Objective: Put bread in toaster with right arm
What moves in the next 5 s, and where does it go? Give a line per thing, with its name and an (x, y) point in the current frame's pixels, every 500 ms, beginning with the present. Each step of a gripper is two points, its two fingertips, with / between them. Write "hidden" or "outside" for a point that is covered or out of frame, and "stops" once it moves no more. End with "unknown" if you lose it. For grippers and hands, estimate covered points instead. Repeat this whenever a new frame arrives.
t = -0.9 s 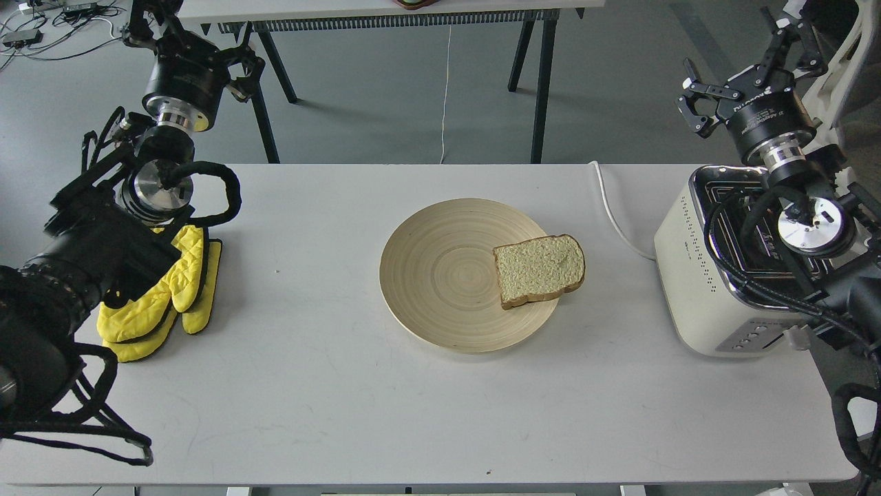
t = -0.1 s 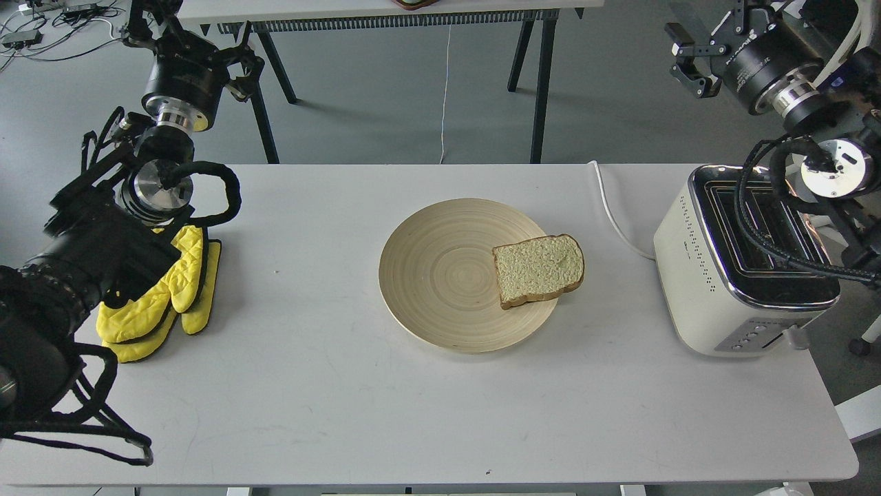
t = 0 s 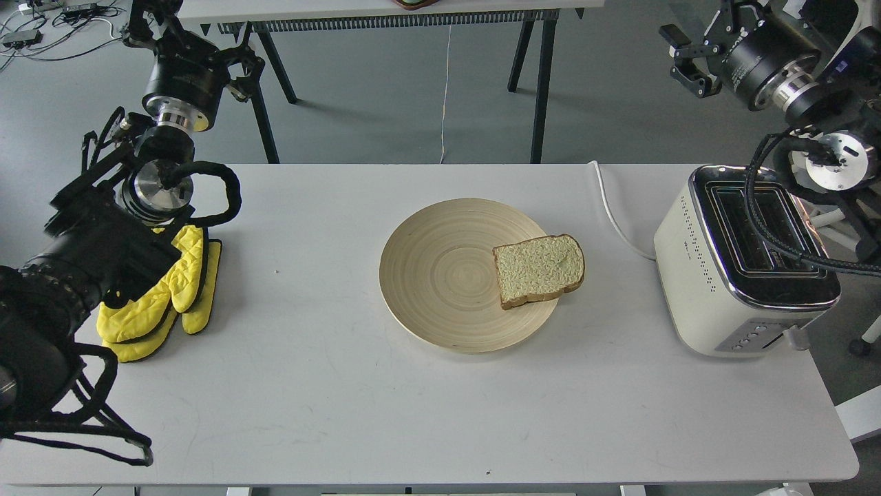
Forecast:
slice of bread: (538, 270) (538, 270) (538, 270) (538, 270) (538, 270) (537, 270) (537, 253) (603, 160) (734, 125) (784, 187) (790, 191)
robot's right gripper: outside/(664, 31) (595, 87)/(621, 122) (547, 196)/(583, 205) (559, 231)/(594, 238) (565, 243)/(596, 251) (563, 248)/(578, 251) (568, 240)/(571, 241) (612, 134)/(615, 135) (795, 77)/(798, 78) (810, 148)/(815, 148) (821, 155)/(825, 155)

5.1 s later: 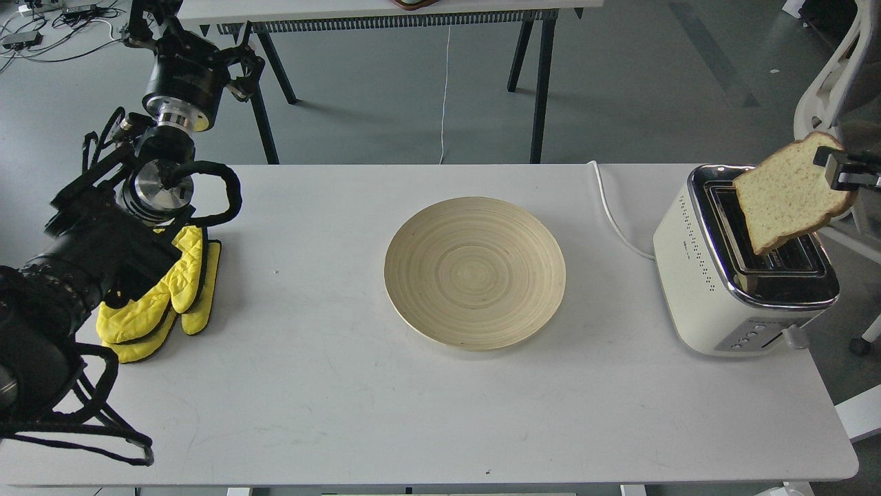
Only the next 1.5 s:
slice of bread: (791, 192) (782, 207) (764, 223) (741, 229)
robot's right gripper: (828, 153)/(833, 153) (814, 172)/(819, 172) (761, 186)/(822, 184) outside/(764, 46)

